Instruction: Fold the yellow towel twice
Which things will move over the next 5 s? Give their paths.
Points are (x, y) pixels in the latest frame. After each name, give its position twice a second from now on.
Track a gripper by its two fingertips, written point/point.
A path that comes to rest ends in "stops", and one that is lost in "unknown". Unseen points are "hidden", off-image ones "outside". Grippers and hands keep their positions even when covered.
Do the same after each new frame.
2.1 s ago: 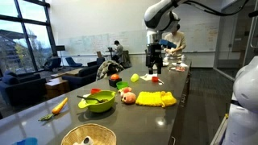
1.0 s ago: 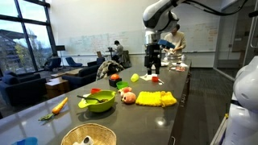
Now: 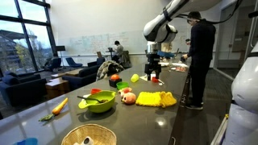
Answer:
gripper: (157, 79)/(149, 81) (159, 77)/(151, 79) (165, 82)/(156, 84) (165, 92)/(156, 93) (166, 92)/(157, 94) (167, 92)/(158, 94) (169, 89)/(159, 91) (172, 91)/(162, 93) (171, 94)/(165, 95) (169, 95)/(168, 95) (164, 92)/(164, 92)

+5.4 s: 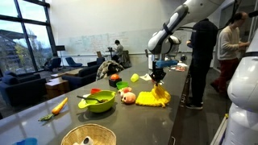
yellow towel: (154, 97) (150, 98) (148, 99) (146, 100) (145, 101) stops
gripper: (158, 86)/(157, 86) (148, 87)/(147, 87) (140, 93)/(140, 94) (137, 100)/(136, 100) (135, 98)/(134, 99) (139, 98)/(138, 98) (140, 97)/(139, 97) (141, 97)/(138, 98) (142, 96)/(137, 98) (147, 92)/(138, 95) (149, 87)/(140, 90)

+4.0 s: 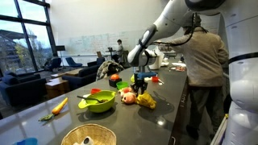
gripper: (142, 96)/(137, 98) (147, 92)/(138, 95) (149, 87)/(140, 90) (154, 88)/(144, 92) (149, 93)/(140, 98) (148, 96)/(140, 100) (147, 90)/(138, 93) (150, 86)/(141, 89) (150, 91)/(142, 93) (147, 93)/(143, 95) (145, 93)/(144, 94)

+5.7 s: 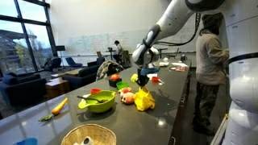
yellow towel: (144, 100) (144, 100) (144, 101) (144, 102) (144, 104) (144, 105) (145, 106) (145, 107) stops
gripper: (143, 90)/(142, 90) (143, 87)/(142, 87) (140, 88)/(139, 88) (137, 92)/(136, 92) (143, 100)/(142, 101) (144, 103)/(143, 103) (143, 105)/(142, 105) (144, 106)/(143, 106) (145, 110)/(144, 111) (145, 112)/(143, 112) (145, 111)/(140, 113)

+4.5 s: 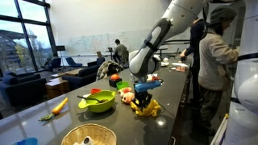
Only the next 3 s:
gripper: (145, 112)/(142, 112) (145, 111)/(140, 113) (146, 106)/(135, 110) (146, 103)/(133, 107) (146, 98)/(133, 102) (145, 96)/(132, 99) (146, 85)/(133, 86)

